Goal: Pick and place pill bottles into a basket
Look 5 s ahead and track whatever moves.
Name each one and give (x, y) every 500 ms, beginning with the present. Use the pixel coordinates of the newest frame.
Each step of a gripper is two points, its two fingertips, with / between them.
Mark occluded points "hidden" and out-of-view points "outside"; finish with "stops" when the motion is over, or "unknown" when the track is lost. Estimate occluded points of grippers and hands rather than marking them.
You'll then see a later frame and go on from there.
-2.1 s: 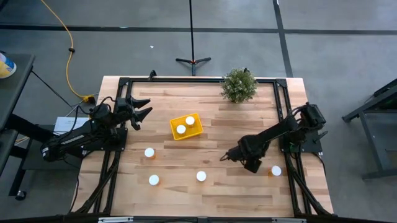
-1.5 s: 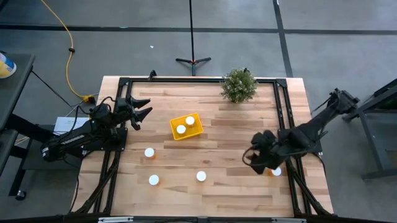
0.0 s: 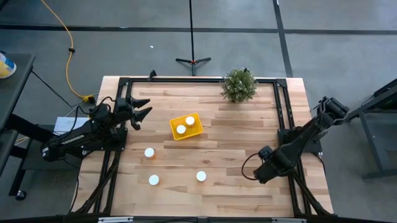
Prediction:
orange pill bottle with white cap: hidden hidden hidden hidden hidden hidden (215, 136) (205, 124) (199, 116) hidden hidden
robot's right gripper: (267, 173)/(279, 165) (270, 175)/(280, 166) (270, 175)/(280, 167) (272, 175)/(279, 169) (269, 172)/(274, 166) (243, 157)/(248, 150) (217, 140)/(219, 132) (205, 125)/(206, 118) (201, 122)/(202, 114) (198, 127)/(198, 119) (198, 127)/(198, 119)

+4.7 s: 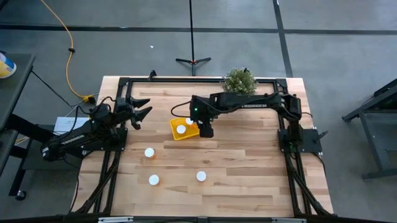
robot's right gripper: (199, 127)/(198, 119) (200, 127)/(199, 119) (200, 128)/(200, 121) (201, 130)/(200, 119) (211, 131)/(212, 120) (218, 152)/(217, 140) (220, 159)/(220, 149) (207, 174)/(205, 162) (207, 181)/(204, 165) (204, 181)/(200, 165) (201, 183)/(197, 167)

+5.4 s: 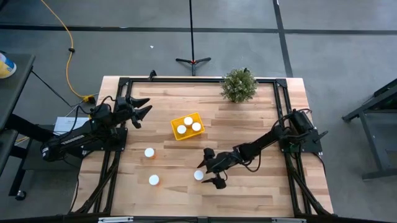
orange pill bottle with white cap: (198, 175) (198, 175) (198, 174) (194, 166) (189, 155) (185, 138) (185, 131) stops
robot's right gripper: (201, 182)/(197, 169) (200, 181)/(196, 167) (200, 181)/(196, 169) (199, 177)/(196, 169) (190, 160)/(188, 151) (184, 139)/(183, 131) (186, 135)/(185, 128) (189, 132)/(188, 124) (189, 132)/(188, 121) (207, 132)/(205, 122) (230, 128)/(230, 121)

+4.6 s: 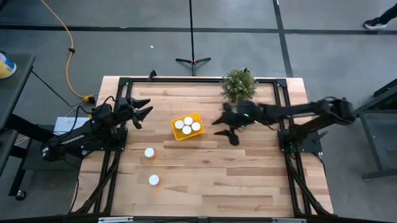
robot's left gripper: (150, 100)/(153, 107) (149, 99)/(152, 106) (151, 103)/(154, 110) (152, 105)/(154, 113) (154, 112)/(155, 120) (157, 113)/(157, 122) (164, 119)/(162, 131) (165, 131)/(165, 143) (153, 138)/(159, 150) (146, 143)/(154, 153) (145, 144)/(153, 155)
robot's right gripper: (213, 133)/(211, 124) (233, 127)/(233, 120) (240, 118)/(241, 110) (234, 116)/(236, 109) (240, 116)/(242, 108) (245, 115)/(246, 107) (241, 115)/(243, 108) stops

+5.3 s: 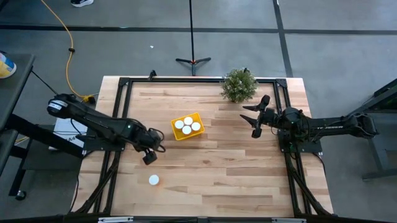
robot's left gripper: (146, 146)/(153, 158) (146, 147)/(152, 160) (148, 148)/(151, 157) (154, 145)/(156, 155) (169, 130)/(170, 141) (176, 124)/(177, 135) (178, 129)/(178, 136) (176, 126)/(176, 132) (161, 127)/(162, 134) (162, 136)/(163, 143) (170, 141)/(170, 148)

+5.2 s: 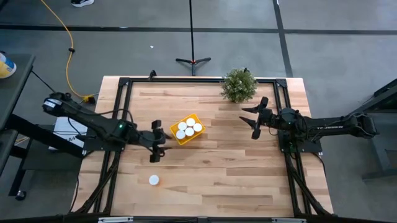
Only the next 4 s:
robot's left gripper: (172, 137)/(171, 148) (175, 138)/(174, 151) (166, 152)/(164, 162) (156, 165)/(154, 175) (154, 171)/(154, 180) (154, 173)/(155, 182) (153, 173)/(155, 182) (151, 174)/(152, 183) (144, 164)/(144, 174)

